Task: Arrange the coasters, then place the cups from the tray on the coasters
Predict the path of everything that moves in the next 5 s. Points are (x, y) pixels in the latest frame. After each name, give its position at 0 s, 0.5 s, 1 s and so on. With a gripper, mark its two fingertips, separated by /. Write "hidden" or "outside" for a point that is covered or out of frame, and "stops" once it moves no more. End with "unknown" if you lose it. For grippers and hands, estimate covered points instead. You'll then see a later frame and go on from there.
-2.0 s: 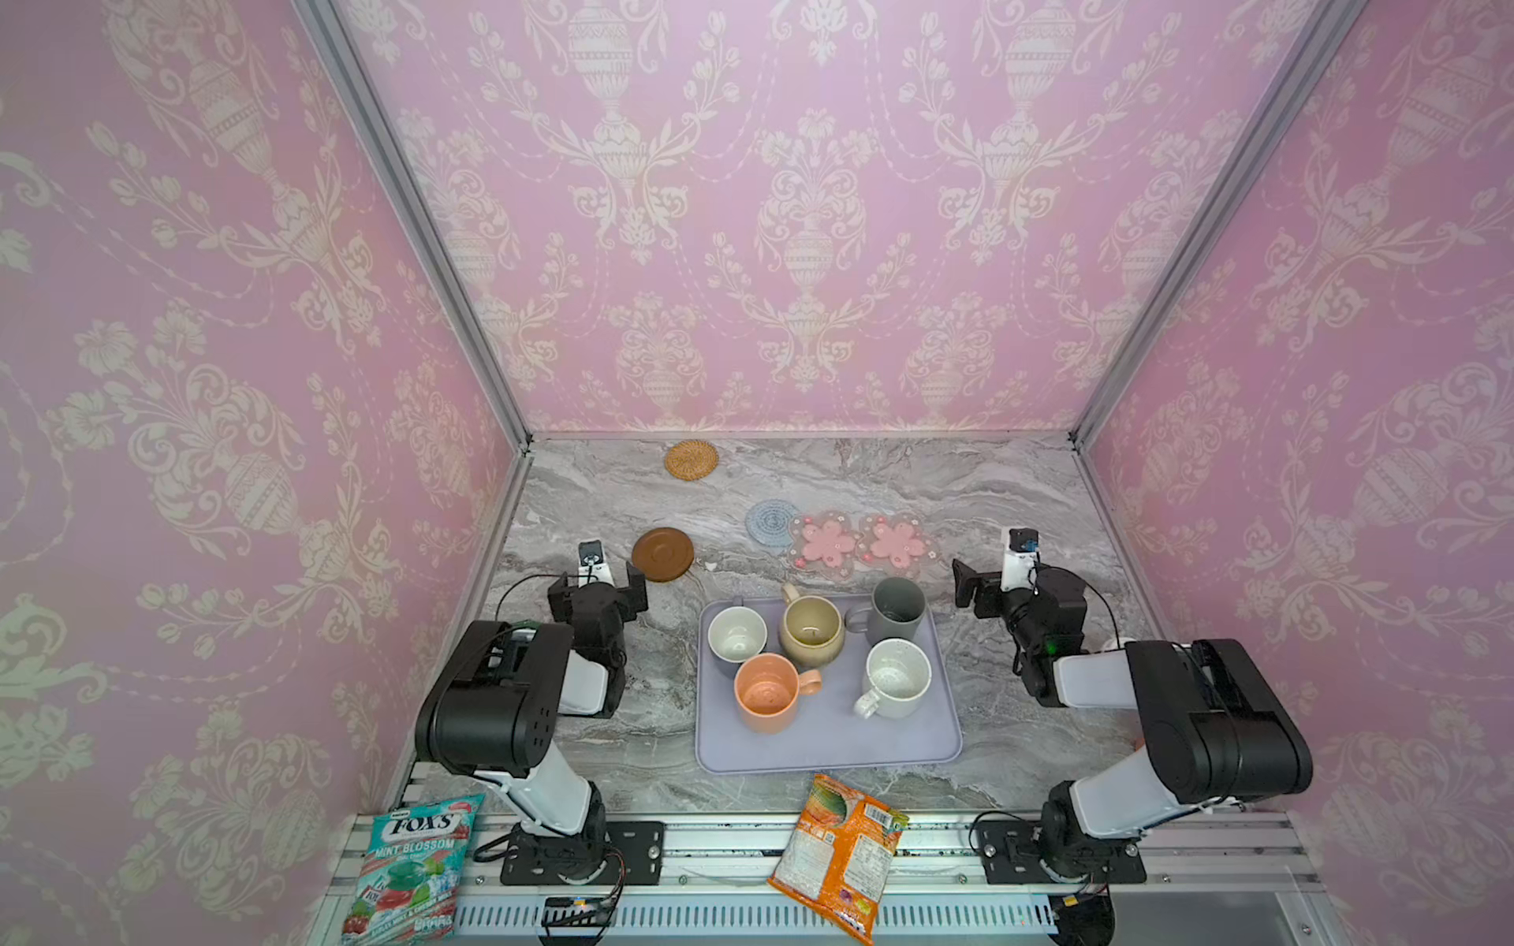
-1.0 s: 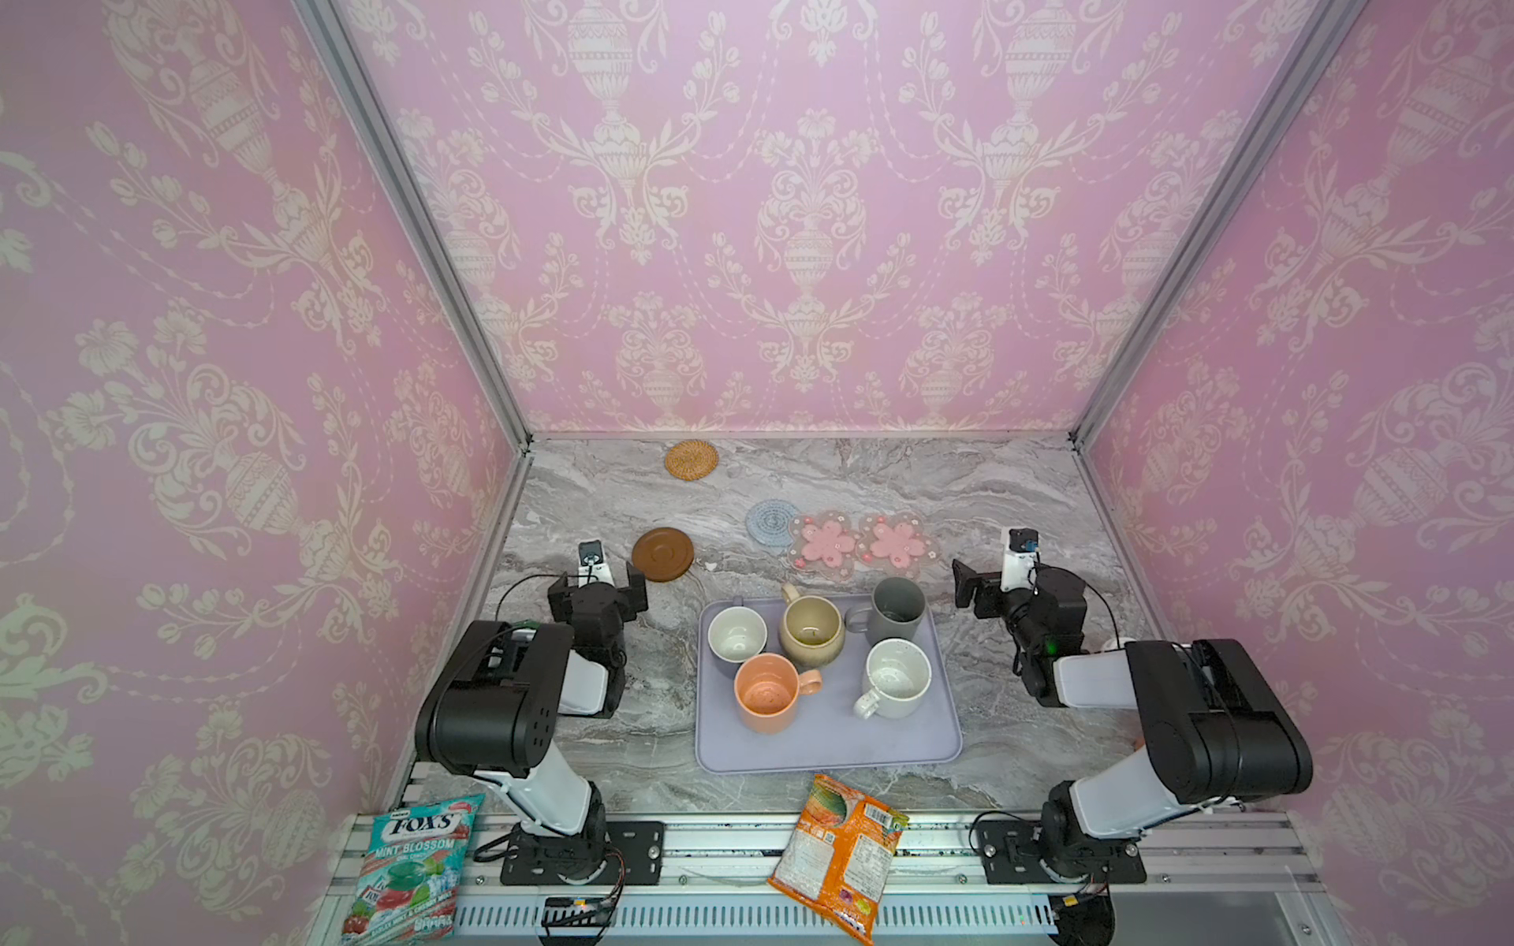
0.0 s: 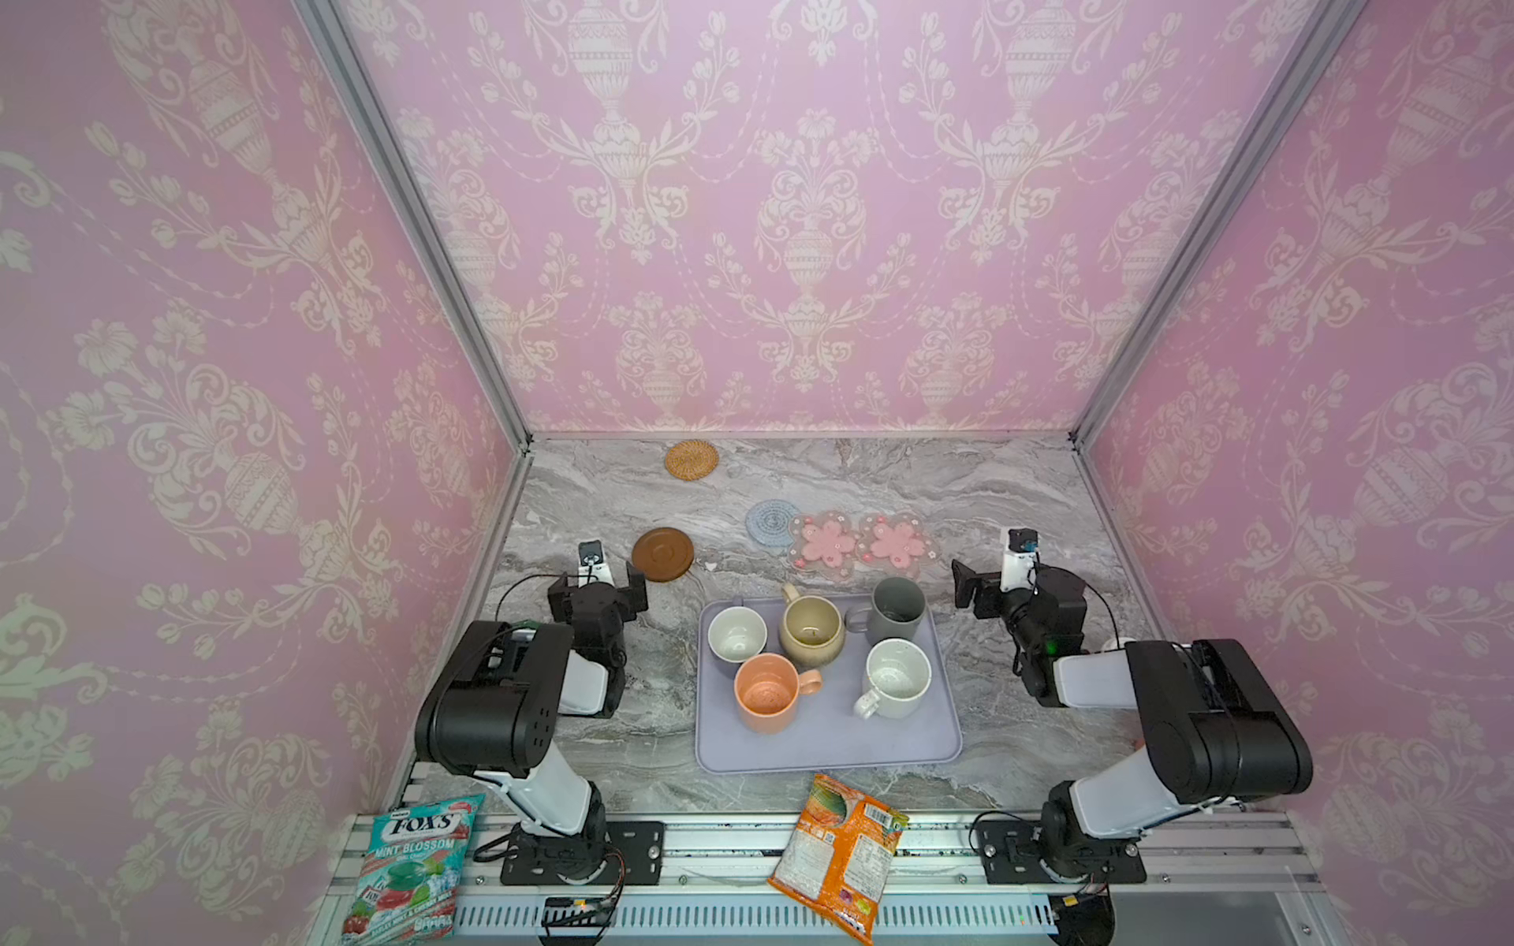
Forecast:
light blue round coaster: (771, 523) (771, 523) (771, 523) (771, 523) (771, 523) (771, 523) (774, 523) (792, 501) (819, 488) (840, 482) (845, 480)
robot's left gripper: (569, 576)/(626, 567) (554, 542)/(615, 531) (575, 480)/(618, 470) (670, 489)/(700, 485) (755, 501)/(765, 500) (768, 511)/(773, 511) (771, 519)/(775, 518) (787, 492)/(792, 491) (816, 478)/(820, 476) (836, 473)/(841, 469) (817, 454)/(824, 448)
robot's right gripper: (954, 562)/(1007, 558) (958, 539)/(1013, 535) (949, 500)/(1000, 495) (893, 524)/(930, 515) (859, 538)/(890, 527) (863, 540)/(889, 531) (865, 544)/(891, 535) stops

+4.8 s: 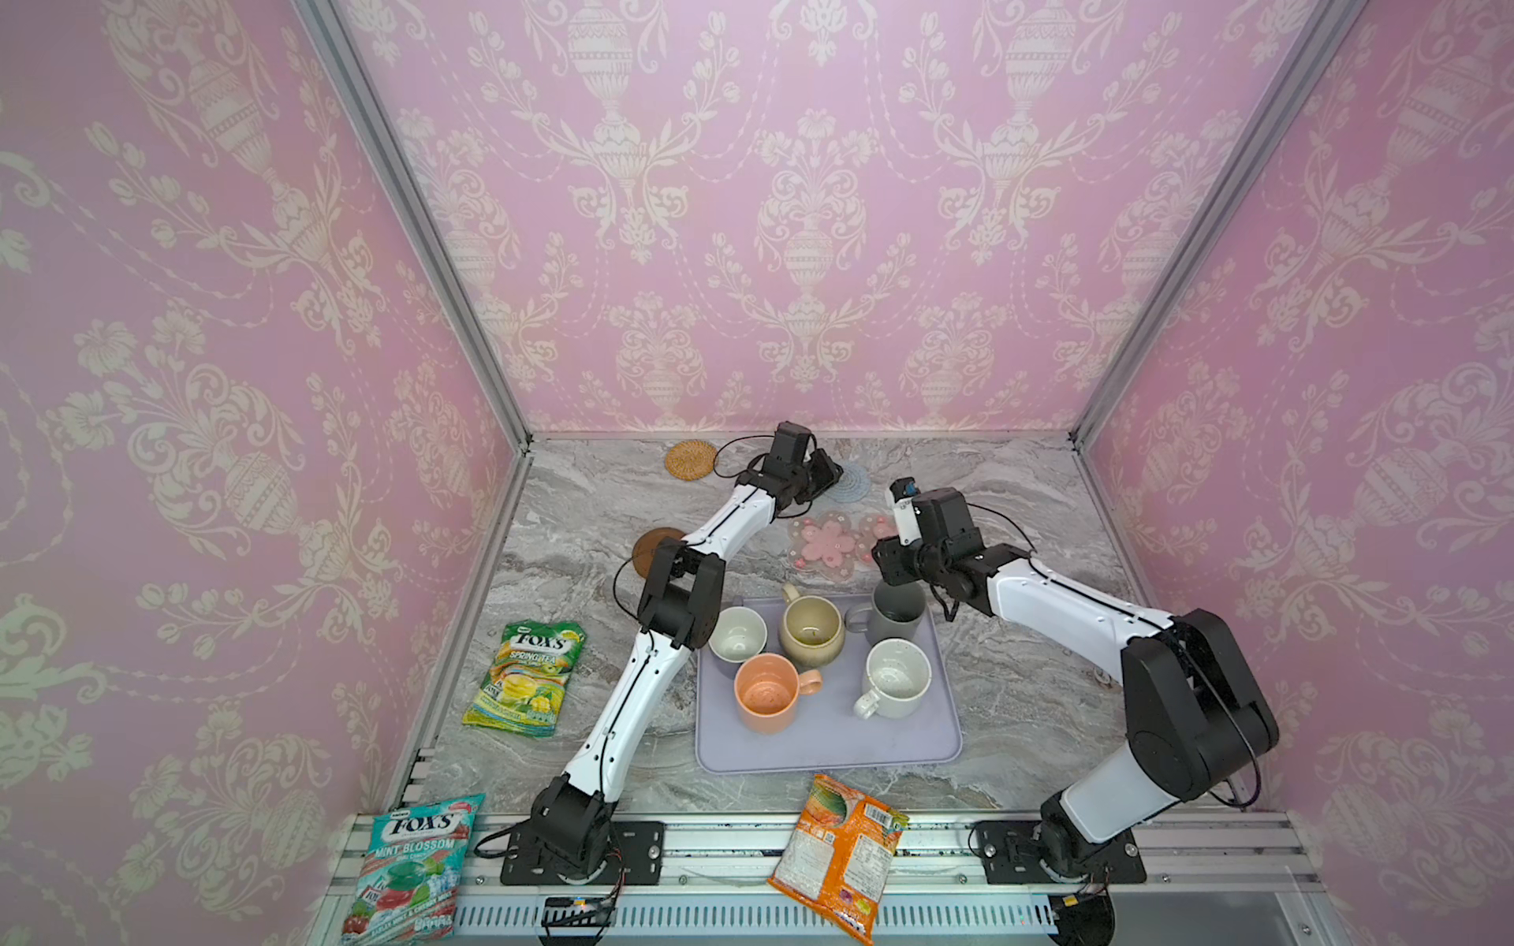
tan woven round coaster: (691, 459) (691, 459) (691, 459) (691, 459) (692, 459) (696, 461) (717, 486) (732, 506) (731, 506) (731, 506) (754, 495)
robot's left gripper: (832, 472)/(839, 467) (777, 426)/(785, 421) (717, 460)/(729, 457) (702, 458)/(710, 456) (685, 465)/(691, 463) (683, 470)/(689, 468) (713, 507)/(718, 505) (721, 488)/(726, 485) (689, 510)/(694, 507) stops
robot's right gripper: (873, 552)/(897, 546) (873, 546)/(897, 541) (875, 535)/(900, 531) (881, 531)/(900, 528) (868, 518)/(885, 515) (839, 496)/(855, 495) (805, 504)/(821, 504) (749, 508)/(759, 508) (731, 514)/(737, 515) (724, 512)/(728, 512) (748, 501)/(752, 502)

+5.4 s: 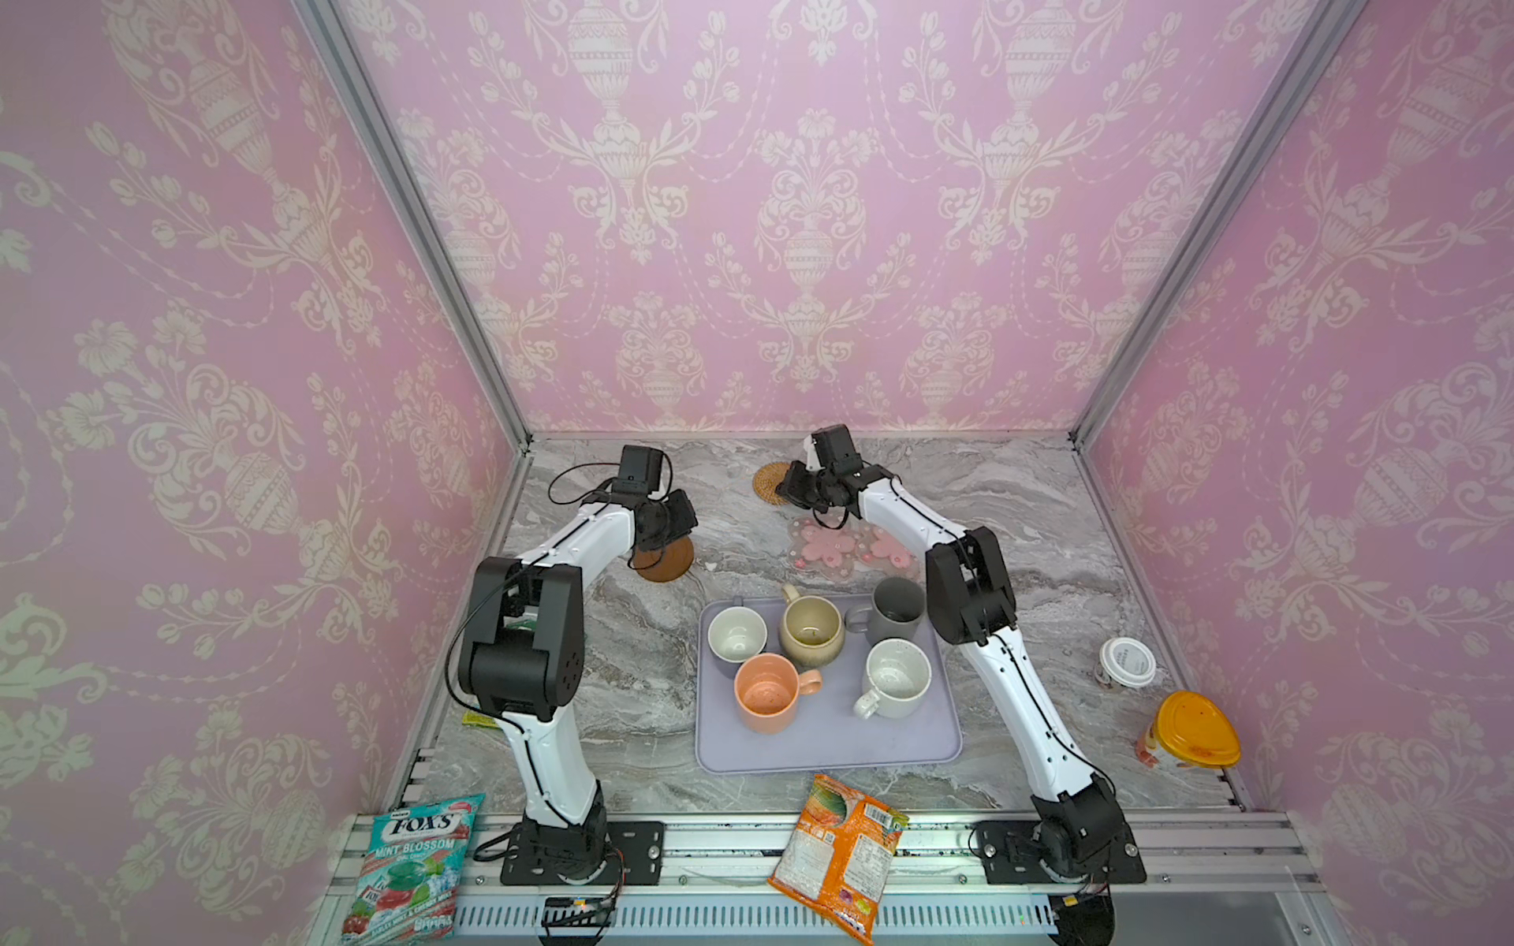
tan woven round coaster: (778, 482) (796, 485) (816, 485) (814, 485) (809, 481) (802, 478) stops
robot's left gripper: (683, 525)/(689, 522) (683, 525)/(689, 522) (684, 527)/(690, 524) (685, 531)/(691, 528) (685, 533)/(692, 529) (685, 540)/(691, 537) (684, 541)/(691, 538) (668, 552)/(678, 548) (657, 560)/(666, 556) stops
robot's right gripper: (777, 488)/(780, 490) (811, 489)/(813, 491) (832, 485)/(834, 486) (821, 487)/(824, 488) (805, 486)/(807, 487) (789, 478)/(791, 480) (780, 476)/(788, 481) (790, 452)/(805, 459) (855, 508)/(881, 510) (915, 530)/(950, 530) (921, 537)/(958, 537)

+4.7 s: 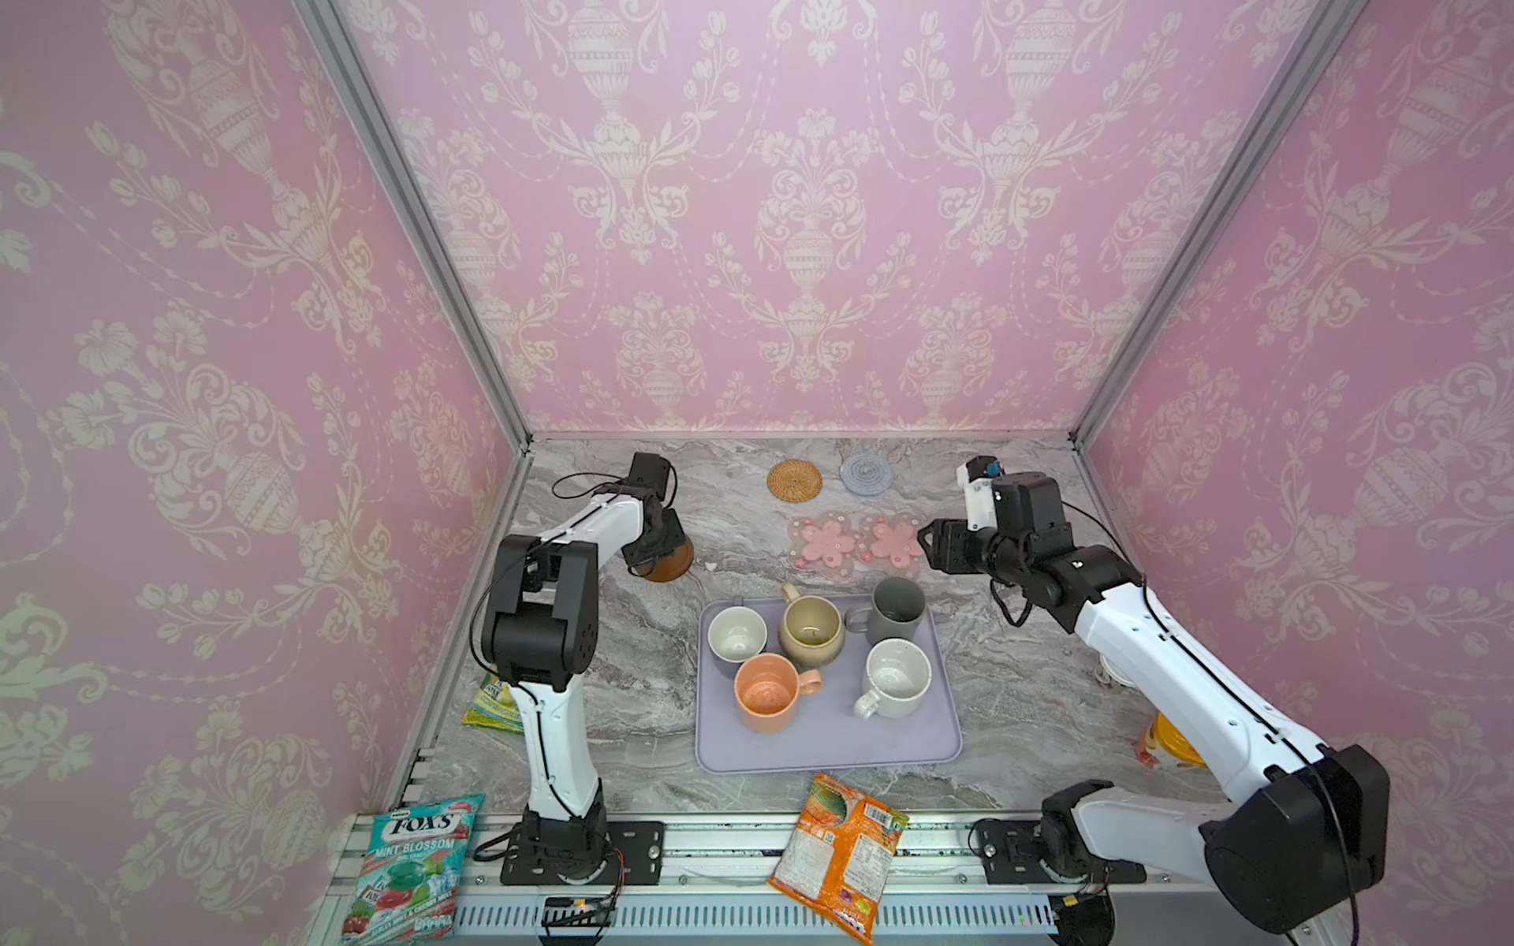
dark brown round coaster: (662, 553) (662, 553) (667, 544) (687, 519) (706, 497) (714, 485) stops
robot's left gripper: (659, 552)/(662, 551) (660, 555)/(663, 554) (665, 543)/(669, 541) (685, 514)/(689, 512) (710, 492)/(714, 489) (718, 477)/(721, 474) (717, 475)/(722, 472) (717, 475)/(722, 471) (708, 488)/(715, 484) (694, 511)/(704, 507) (695, 530)/(707, 525)

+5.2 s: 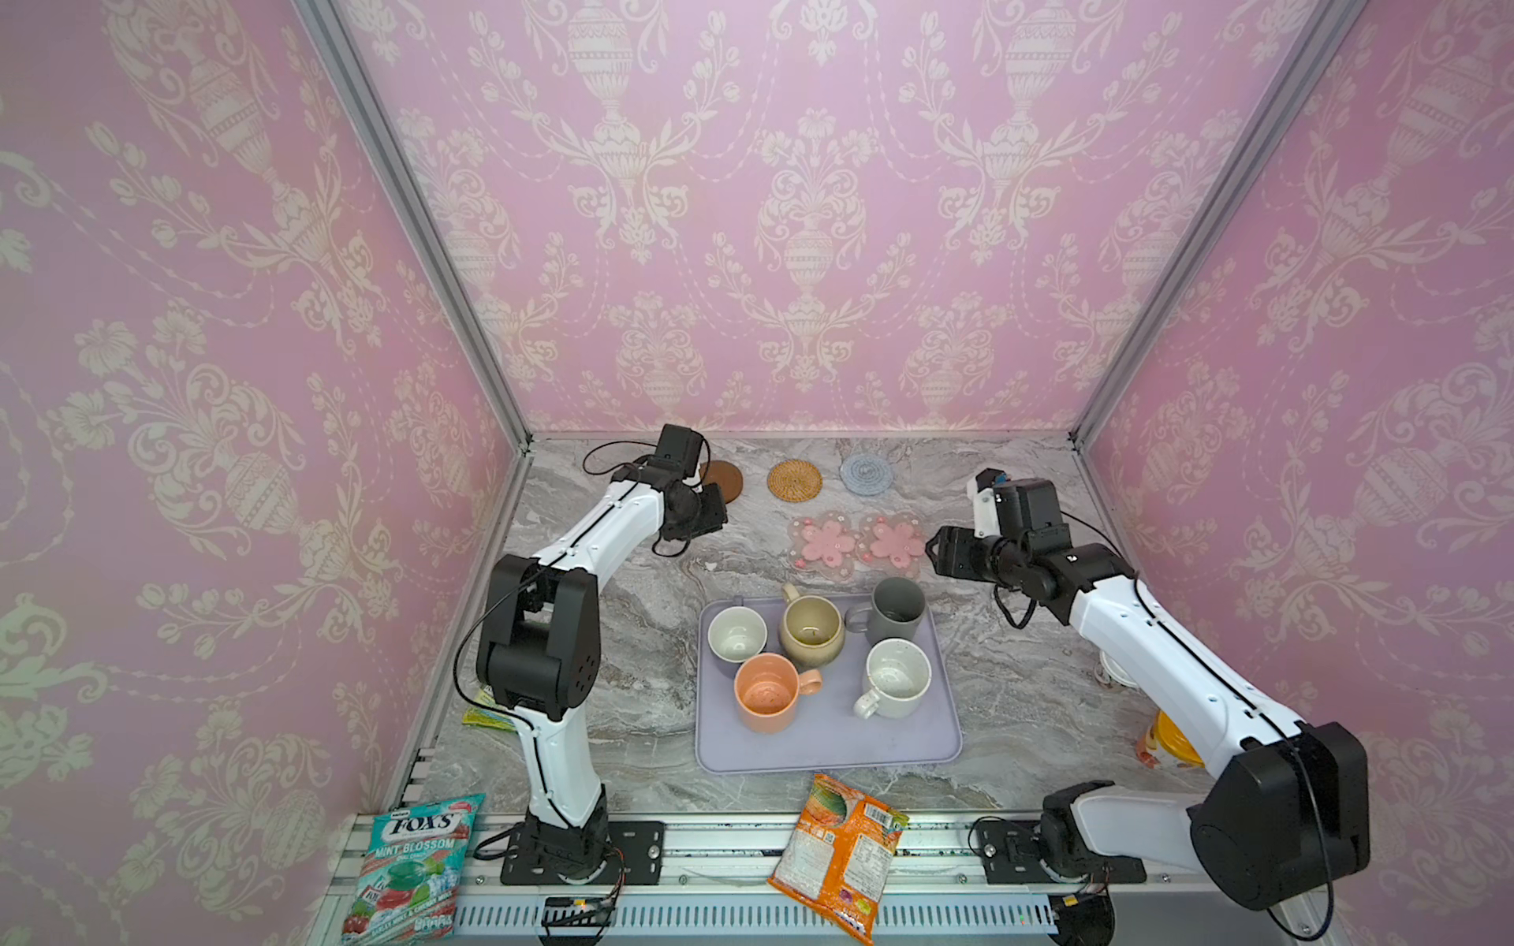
robot's left gripper: (708, 526)/(720, 522) (754, 531)/(766, 528) (762, 543)/(774, 540) (763, 550)/(776, 547) (768, 550)/(781, 546) (773, 549)/(785, 546) (775, 556)/(788, 551) (783, 555)/(795, 551) (773, 555)/(785, 550) (773, 517)/(785, 513) (780, 511)/(791, 507)
robot's right gripper: (928, 547)/(966, 551) (906, 539)/(940, 544) (850, 533)/(879, 537) (827, 553)/(855, 557) (826, 562)/(855, 567) (827, 566)/(856, 571) (826, 562)/(855, 569) (803, 554)/(831, 560) (803, 557)/(831, 563) (808, 561)/(837, 567) (821, 557)/(849, 565)

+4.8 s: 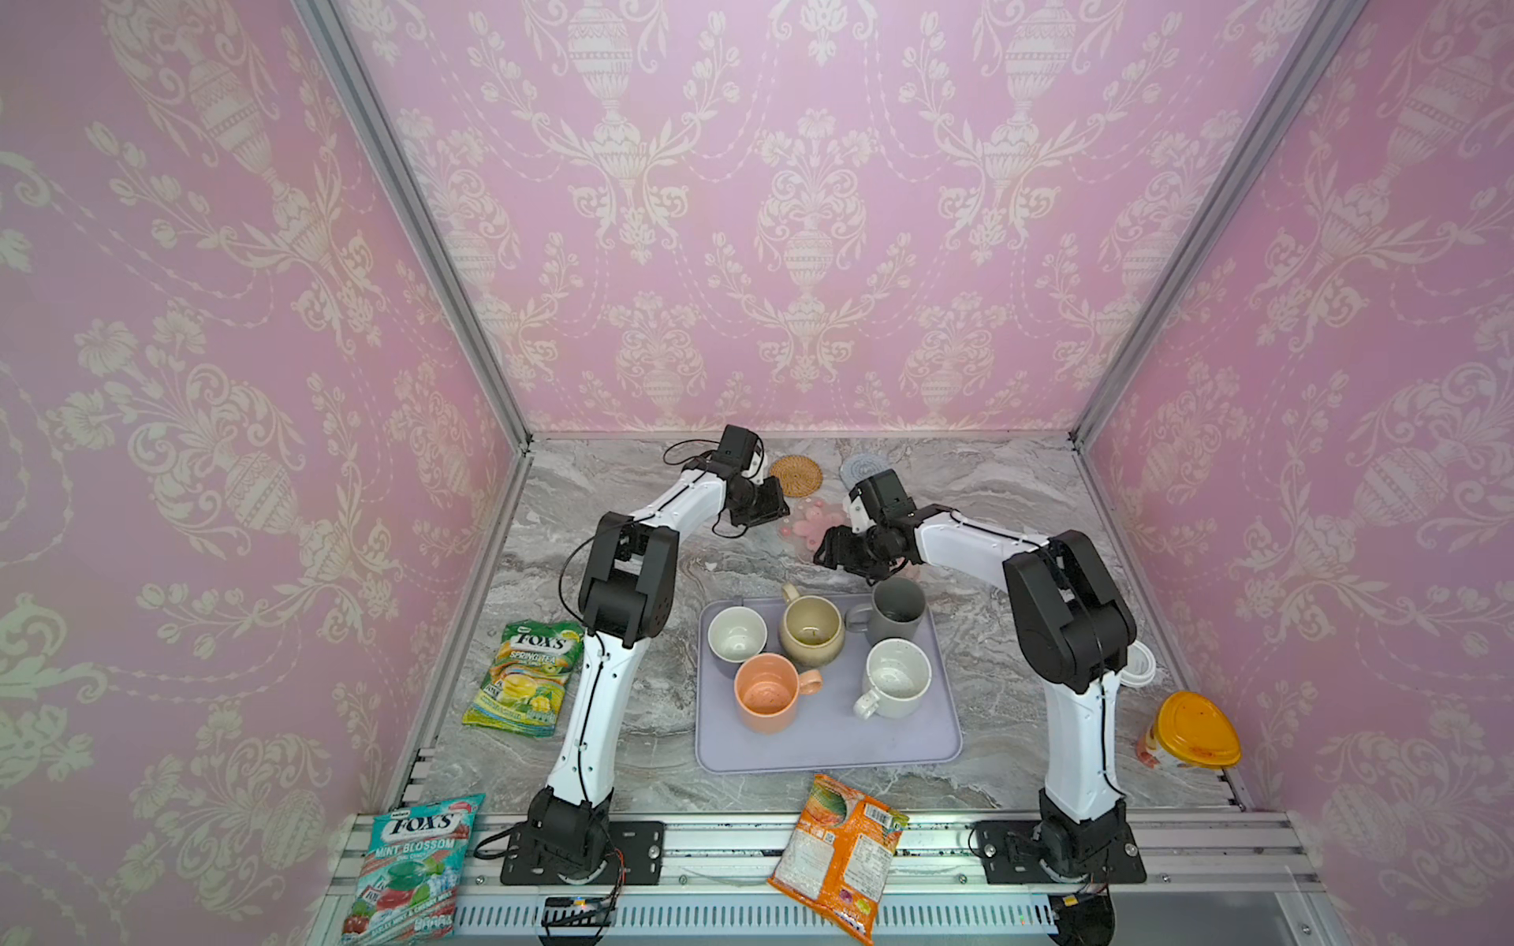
pink flower-shaped coaster: (811, 525) (811, 527) (811, 534) (795, 542) (766, 546) (738, 549) (721, 551) (717, 551) (719, 550) (731, 547) (741, 546)
robot's left gripper: (777, 515)/(788, 511) (790, 514)/(800, 510) (783, 536)/(794, 532) (766, 544)/(777, 540) (735, 552)/(746, 547) (706, 556)/(717, 551) (692, 560)/(703, 554) (687, 560)/(698, 554) (687, 559)/(698, 553) (702, 557)/(712, 550) (714, 559)/(724, 552)
robot's right gripper: (817, 559)/(845, 566) (821, 552)/(849, 562) (819, 549)/(845, 561) (800, 551)/(827, 562) (768, 557)/(796, 567) (739, 562)/(767, 570) (725, 564)/(754, 571) (719, 565)/(748, 572) (719, 565)/(748, 572) (736, 559)/(764, 567) (751, 551)/(779, 560)

